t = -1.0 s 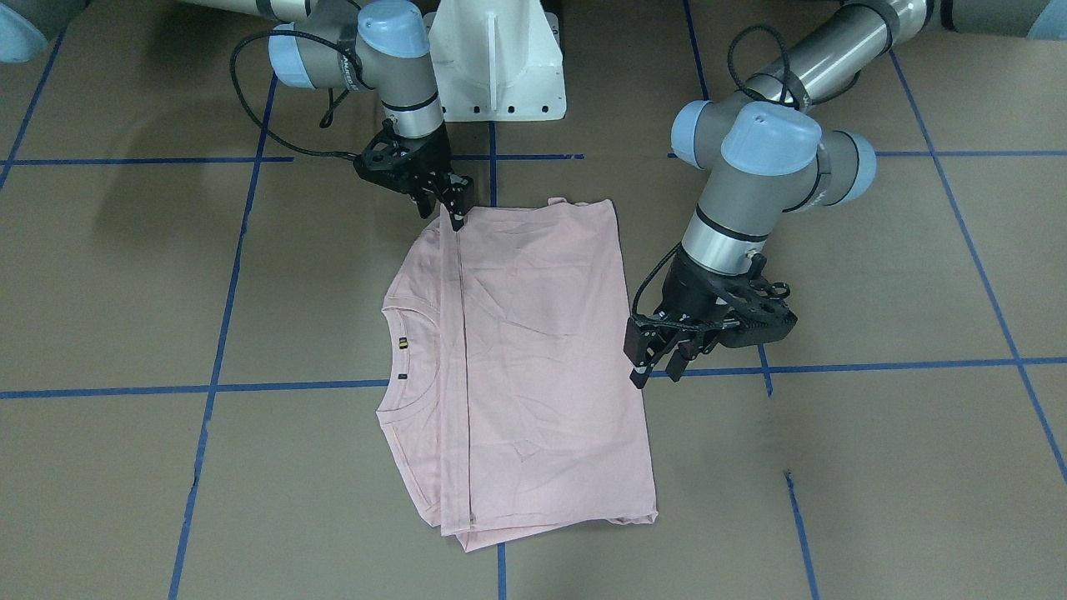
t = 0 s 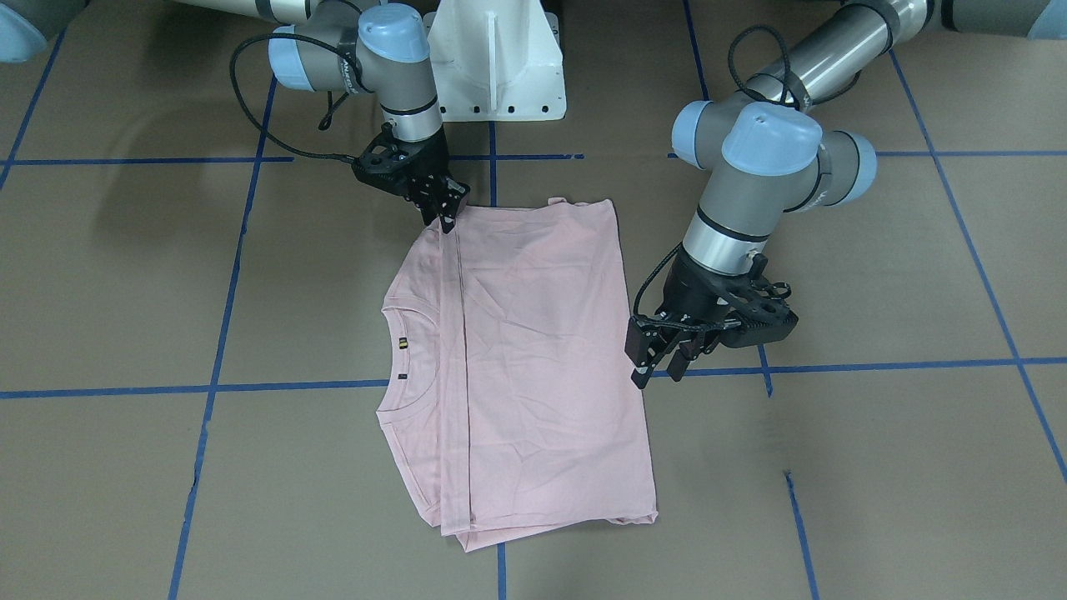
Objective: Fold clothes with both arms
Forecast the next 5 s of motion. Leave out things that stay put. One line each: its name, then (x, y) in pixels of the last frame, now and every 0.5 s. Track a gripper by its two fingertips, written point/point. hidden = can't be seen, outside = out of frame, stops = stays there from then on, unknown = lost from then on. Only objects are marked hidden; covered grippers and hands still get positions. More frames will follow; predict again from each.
pink T-shirt: (518, 370) (518, 369) (518, 367) (518, 366) (517, 365) (516, 364) (516, 362) (515, 360) (508, 327) (499, 288) (499, 321)
robot's left gripper: (671, 380)/(638, 386) (676, 376)/(643, 383) (658, 284)/(627, 291) (626, 214)/(599, 224) (617, 203)/(592, 212) (614, 201)/(592, 209) (613, 204)/(596, 210) (596, 199)/(596, 199) (594, 128)/(594, 128) (584, 160)/(584, 160) (605, 268)/(604, 268)
robot's right gripper: (450, 233)/(431, 226) (443, 227)/(443, 227) (444, 214)/(444, 214) (443, 213)/(442, 213) (443, 212)/(443, 211) (444, 210)/(443, 210) (444, 209)/(444, 209) (446, 205)/(446, 205) (431, 146)/(431, 146) (429, 163)/(428, 163) (433, 274)/(432, 274)

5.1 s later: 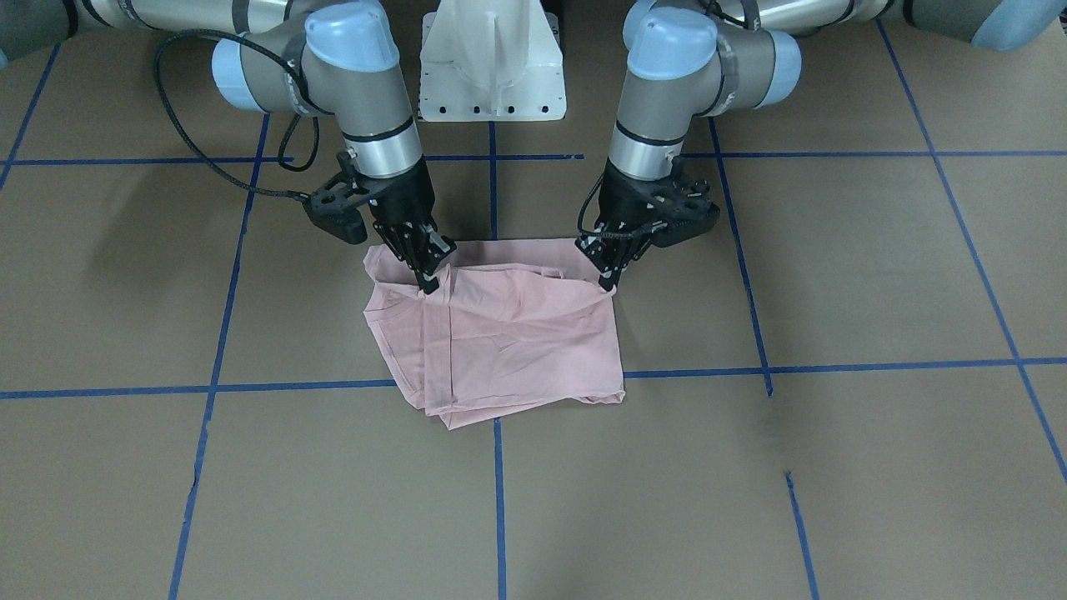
robot's left gripper: (607, 287)/(606, 287) (626, 365)/(624, 366) (687, 427)/(652, 434) (720, 410)/(682, 412) (900, 397)/(856, 385) outside/(1055, 358) outside outside outside outside outside
robot's right gripper: (432, 291)/(432, 291) (432, 367)/(432, 366) (422, 463)/(388, 445) (341, 475)/(288, 449) (98, 470)/(32, 462) outside outside outside outside outside outside

